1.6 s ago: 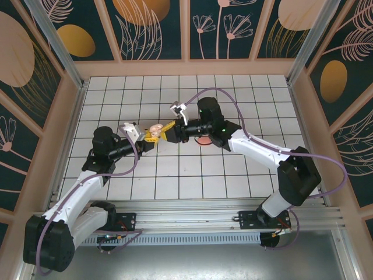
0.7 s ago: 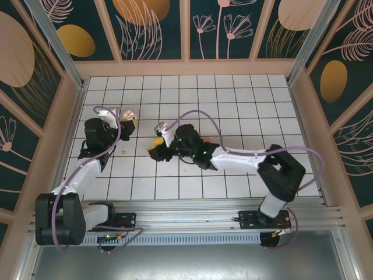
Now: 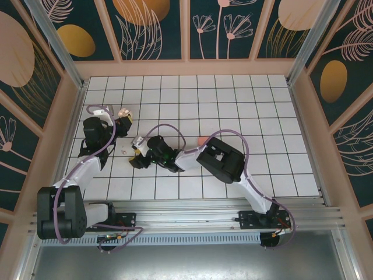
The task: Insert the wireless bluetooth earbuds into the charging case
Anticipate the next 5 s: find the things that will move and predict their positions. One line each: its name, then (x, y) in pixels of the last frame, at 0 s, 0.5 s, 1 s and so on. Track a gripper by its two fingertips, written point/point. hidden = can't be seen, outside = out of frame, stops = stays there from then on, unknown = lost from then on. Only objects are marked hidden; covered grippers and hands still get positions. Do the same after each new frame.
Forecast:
pink earbud: (124, 153) hidden hidden hidden hidden hidden hidden (200, 162) (200, 163) stops
robot's right gripper: (130, 159)/(135, 151) (122, 155)/(127, 147) (126, 155)/(128, 152) (143, 154)/(144, 152) (161, 157)/(162, 155) (195, 174)/(197, 173) (201, 169)/(204, 168) (197, 162)/(202, 161) (197, 155)/(204, 153) (194, 159)/(200, 154) (196, 166)/(202, 161)

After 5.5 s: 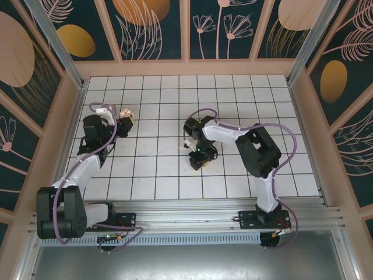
open pink charging case: (126, 114) (126, 114) (126, 114) (126, 114) (126, 114) (138, 114) (157, 124) (162, 128) (161, 124) stops
pink earbud: hidden hidden hidden hidden hidden hidden hidden (168, 125) (163, 123) (161, 123) (160, 122)
robot's left gripper: (128, 119)/(130, 119) (128, 119)/(130, 118) (128, 119)/(130, 118) (128, 119)/(130, 118) (128, 119)/(130, 119) (136, 118)/(138, 119) (157, 128)/(158, 130) (162, 132)/(164, 135) (162, 128)/(164, 131) stops
robot's right gripper: (198, 169)/(204, 165) (198, 171)/(204, 167) (197, 168)/(202, 165) (196, 168)/(201, 166) (197, 169)/(201, 167) (191, 152)/(194, 150) (179, 123)/(181, 121) (169, 125)/(171, 123) (164, 125)/(165, 122) (162, 125)/(164, 122) (160, 124)/(162, 121)

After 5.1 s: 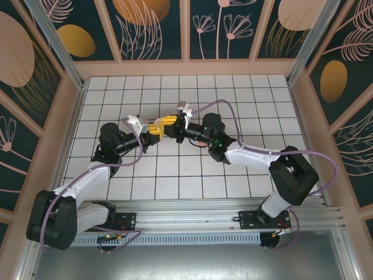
pink earbud: (160, 122) (159, 123) (171, 138) (182, 154) (194, 169) (194, 169) hidden hidden hidden hidden hidden
robot's right gripper: (160, 124)/(162, 121) (160, 126)/(161, 124) (159, 128)/(161, 125) (159, 129)/(162, 125) (165, 129)/(169, 124) (187, 150)/(193, 148) (194, 170)/(201, 169) (194, 170)/(199, 169) (194, 169)/(198, 169) (196, 167)/(199, 165) (200, 169)/(202, 166)

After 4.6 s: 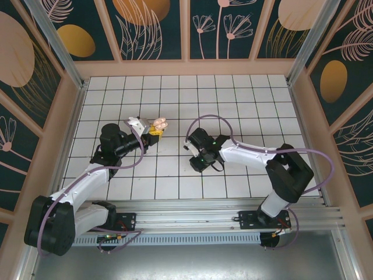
robot's right gripper: (196, 166)/(198, 164) (203, 168)/(205, 166) (209, 170)/(211, 167) (209, 171)/(213, 165) (204, 151)/(211, 151) (211, 159)/(218, 162) (210, 167)/(216, 170) (206, 169)/(212, 171) stops

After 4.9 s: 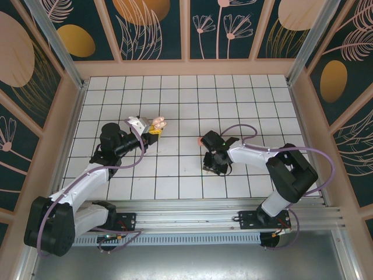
pink earbud: (209, 170) (195, 157) (181, 144) (169, 133) (164, 129) (162, 127) (161, 126) (160, 124) (160, 125) (160, 125) hidden
robot's right gripper: (208, 169)/(212, 170) (203, 145)/(206, 145) (188, 130)/(191, 129) (168, 135)/(171, 132) (164, 130)/(167, 127) (162, 129)/(165, 126) (162, 128)/(165, 125) (161, 126)/(164, 123) (160, 126)/(162, 124) (160, 128)/(162, 125) (159, 130)/(163, 126)

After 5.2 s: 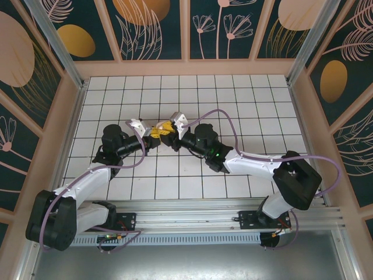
open pink charging case: (161, 126) (162, 127) (162, 126) (150, 122) (133, 117) (130, 118) (129, 118) (130, 118) (131, 118) (131, 118) (141, 117)
robot's left gripper: (162, 131)/(164, 134) (163, 131)/(164, 134) (163, 131)/(164, 134) (157, 125)/(159, 127) (134, 122)/(136, 123) stops
robot's right gripper: (159, 131)/(163, 126) (159, 133)/(165, 126) (163, 129)/(169, 121) (170, 131)/(176, 128) (170, 153)/(176, 146) (171, 158)/(168, 150) (169, 165)/(164, 161) (168, 164)/(164, 160) (169, 165)/(164, 162) (168, 164)/(164, 162) (167, 167)/(164, 165)

